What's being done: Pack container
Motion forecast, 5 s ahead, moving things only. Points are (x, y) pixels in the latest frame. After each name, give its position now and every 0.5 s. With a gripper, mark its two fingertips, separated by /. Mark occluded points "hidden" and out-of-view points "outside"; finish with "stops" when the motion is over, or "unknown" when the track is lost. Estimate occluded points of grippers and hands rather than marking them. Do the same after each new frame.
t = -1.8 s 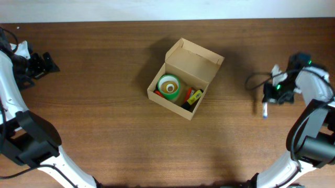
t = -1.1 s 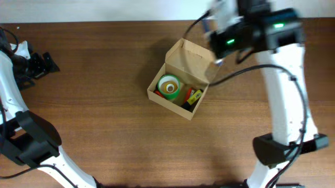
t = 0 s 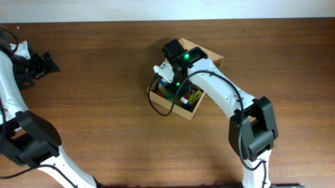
cardboard box with hinged lid: (185, 79) (185, 79) (184, 83) (184, 83) (184, 83) (184, 83) (184, 83) (182, 82) (173, 78) stops
robot's left gripper: (37, 84)/(60, 70) (37, 84)/(60, 70) (37, 84)/(60, 70) (37, 84)/(60, 70) (37, 84)/(60, 70) (25, 84)/(51, 72) (45, 66)/(59, 58) (91, 58)/(97, 57) (97, 58)/(106, 58) (119, 69)/(122, 69) (142, 68)/(142, 68)
robot's right gripper: (174, 93)/(174, 93) (170, 102)/(170, 102) (167, 107)/(172, 101) (164, 93)/(169, 85) (191, 57)/(191, 57) (282, 48)/(282, 48) (236, 88)/(236, 88) (214, 77)/(214, 77) (199, 64)/(199, 64) (200, 65)/(200, 65) (206, 74)/(206, 74)

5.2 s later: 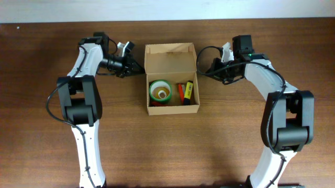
cardboard box with hinged lid: (172, 79) (172, 78) (171, 78) (170, 80) (169, 82) (169, 85) (170, 91) (171, 93) stops
robot's left gripper: (146, 70)/(146, 70) (150, 65)/(150, 65) (150, 54)/(150, 54) (151, 51)/(151, 51) (151, 43)/(151, 43) (154, 55)/(154, 55) (162, 68)/(162, 68) (161, 71)/(161, 71) (164, 78)/(164, 78) (162, 79)/(162, 79) (154, 91)/(154, 91)
robot's right gripper: (206, 74)/(206, 74) (200, 73)/(200, 73) (191, 57)/(191, 57) (189, 51)/(189, 51) (186, 46)/(186, 46) (184, 45)/(184, 45) (182, 46)/(182, 46) (181, 49)/(181, 49) (180, 68)/(180, 68) (196, 76)/(196, 76) (196, 87)/(196, 87)

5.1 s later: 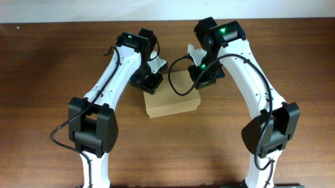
robot's left gripper: (153, 93)/(153, 93) (154, 95)/(154, 95) (133, 62)/(134, 63) (79, 42)/(107, 41) (76, 42)/(104, 41) stops
robot's right gripper: (196, 88)/(196, 88) (195, 99)/(195, 99) (211, 56)/(211, 56) (221, 48)/(245, 48) (221, 48)/(245, 48) (220, 44)/(245, 42) (235, 43)/(270, 32) (242, 108)/(274, 105) (236, 115)/(265, 112) (231, 118)/(258, 114) (231, 118)/(258, 114)

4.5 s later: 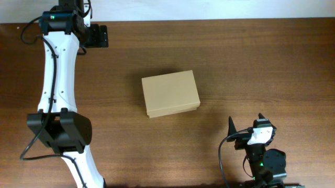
robot's left gripper: (76, 42)/(104, 41) (76, 42)/(104, 41) (76, 42)/(104, 41) (79, 63)/(110, 64) (86, 106)/(116, 107) (98, 118)/(125, 121) (90, 117)/(118, 119) stops

